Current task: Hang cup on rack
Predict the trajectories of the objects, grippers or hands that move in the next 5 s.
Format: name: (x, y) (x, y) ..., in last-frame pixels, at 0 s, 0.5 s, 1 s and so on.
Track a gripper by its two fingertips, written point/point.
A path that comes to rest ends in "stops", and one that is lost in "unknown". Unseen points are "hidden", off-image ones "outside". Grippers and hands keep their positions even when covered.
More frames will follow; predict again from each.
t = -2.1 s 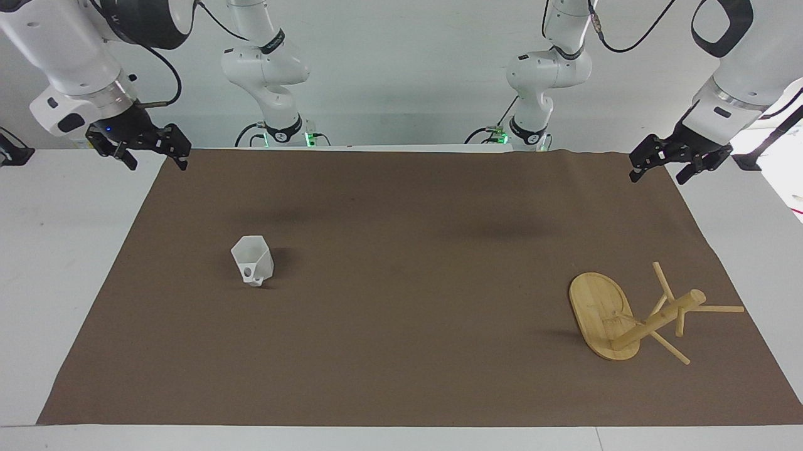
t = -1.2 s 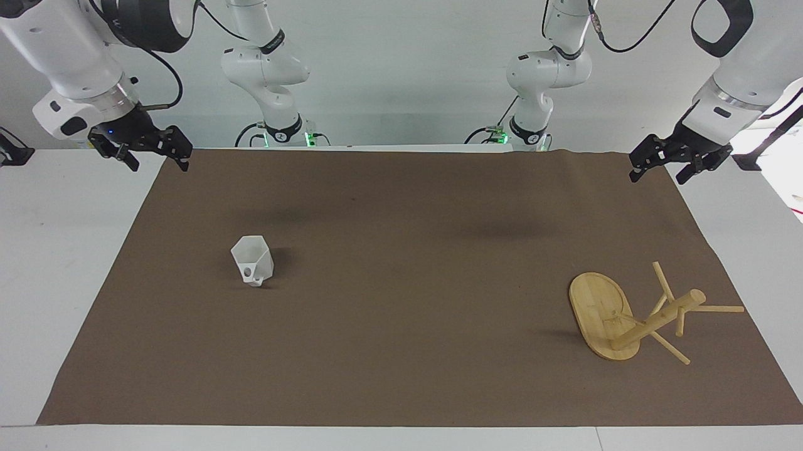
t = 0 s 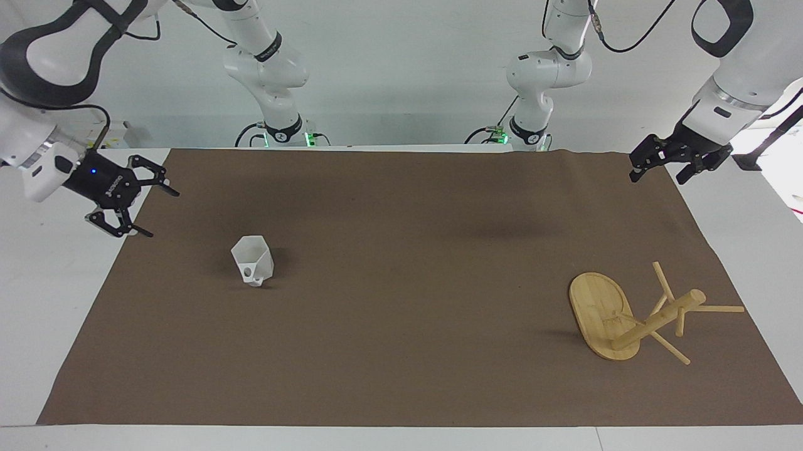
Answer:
white faceted cup: (252, 261) (252, 261) (252, 261) (252, 261) (252, 261) (252, 261) (253, 261) (253, 261) (254, 260) (261, 259) (296, 264)
robot's right gripper: (152, 235)/(176, 197) (177, 263)/(188, 227) (210, 276)/(217, 244) (222, 281)/(229, 250) (236, 283)/(241, 253) (242, 283)/(247, 253) (252, 282)/(255, 252) (255, 280)/(258, 251) (267, 276)/(268, 248) (270, 274)/(271, 251) (311, 283)/(313, 256)

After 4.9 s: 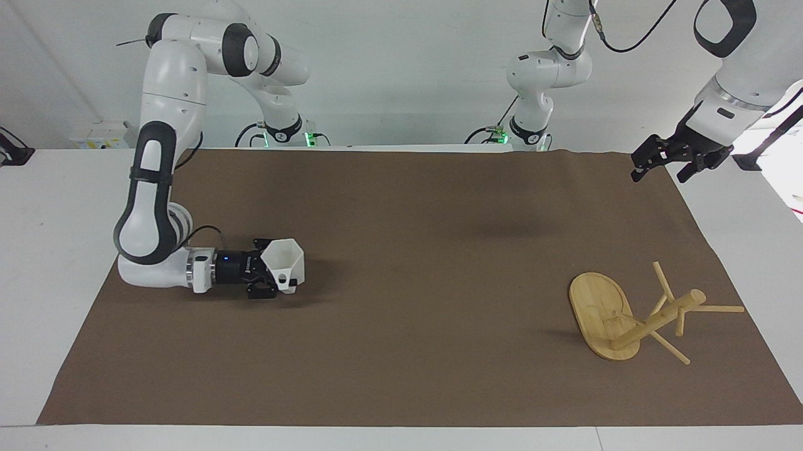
white faceted cup: (284, 264) (390, 261) (440, 252) (457, 246) (455, 249) (455, 249) (496, 276) (541, 291) (565, 289) (580, 299) (590, 308)
robot's left gripper: (638, 178)/(681, 178) (589, 188)/(630, 183) (512, 225)/(545, 210) (475, 238)/(505, 221) (456, 242)/(478, 231) (466, 241)/(468, 240) (499, 260)/(501, 258) (552, 283)/(554, 282) (565, 275)/(565, 275) (577, 286)/(577, 285) (587, 296)/(587, 295)
robot's right gripper: (302, 282)/(303, 256) (403, 281)/(404, 252) (453, 270)/(455, 242) (462, 266)/(463, 238) (461, 267)/(462, 239) (461, 268)/(462, 240) (454, 273)/(457, 238) (386, 267)/(391, 233) (251, 274)/(260, 240) (176, 251)/(194, 216) (123, 204)/(158, 170)

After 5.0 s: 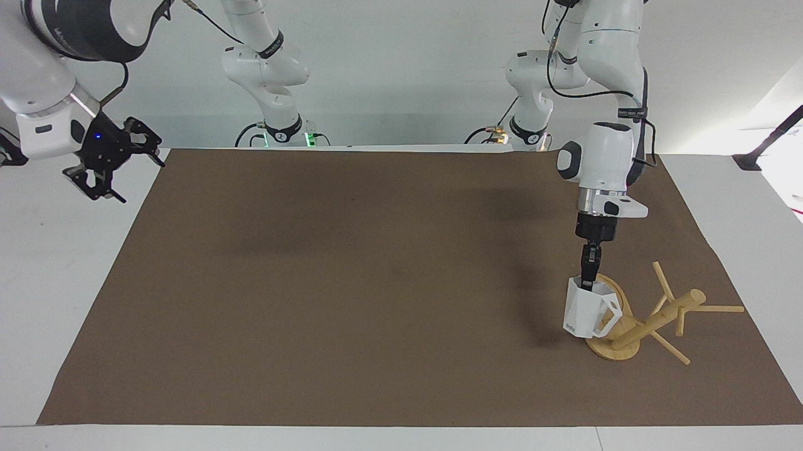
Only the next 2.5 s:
white faceted cup: (590, 308) (601, 313) (614, 330) stops
robot's left gripper: (587, 296)/(587, 295) (598, 298)/(598, 297) (602, 303)/(601, 295) (625, 256)/(631, 234) (643, 193)/(675, 182) (629, 177)/(673, 175)
robot's right gripper: (123, 202)/(158, 169) (135, 171)/(182, 155) (141, 158)/(187, 156) (144, 138)/(187, 141) (147, 143)/(189, 146) (148, 144)/(189, 147)

